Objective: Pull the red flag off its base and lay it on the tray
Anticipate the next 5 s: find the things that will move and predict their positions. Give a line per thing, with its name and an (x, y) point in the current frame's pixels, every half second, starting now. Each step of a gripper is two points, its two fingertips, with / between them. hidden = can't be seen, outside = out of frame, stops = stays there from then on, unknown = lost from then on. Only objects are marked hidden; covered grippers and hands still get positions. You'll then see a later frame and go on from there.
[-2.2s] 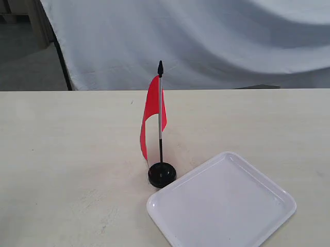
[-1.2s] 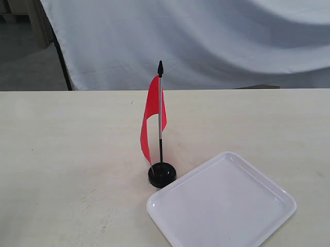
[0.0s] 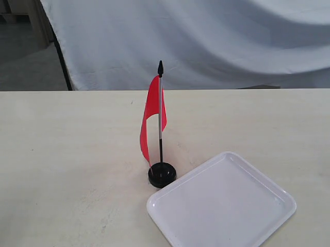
red flag on pole: (155, 111) (155, 111) (155, 111) (155, 111) (155, 111) (155, 112) (154, 113) (157, 109) (161, 99) (169, 96) (184, 103)
robot's right gripper: outside (314, 137)/outside (231, 153)/(260, 140) (175, 160)/(206, 141) (152, 154)/(183, 136) (148, 143)/(179, 127) (142, 148)/(173, 131) (153, 141)/(174, 131) (159, 137)/(161, 136) (155, 115)/(157, 114) (162, 118)/(164, 117)

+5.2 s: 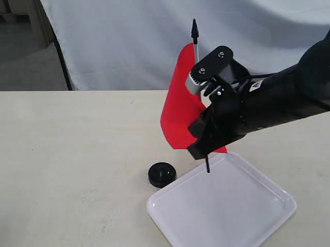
red flag on pole: (190, 105) (239, 125) (227, 180) (224, 188) (222, 197) (221, 200) stops
robot's right gripper: (192, 132)/(194, 130) (254, 143)/(254, 140) (248, 180)/(248, 178) (239, 189)/(239, 187) (244, 206)/(236, 180) (258, 194)/(251, 169) (235, 165)/(236, 163) (263, 180)/(263, 180) (305, 165)/(305, 165) outside outside

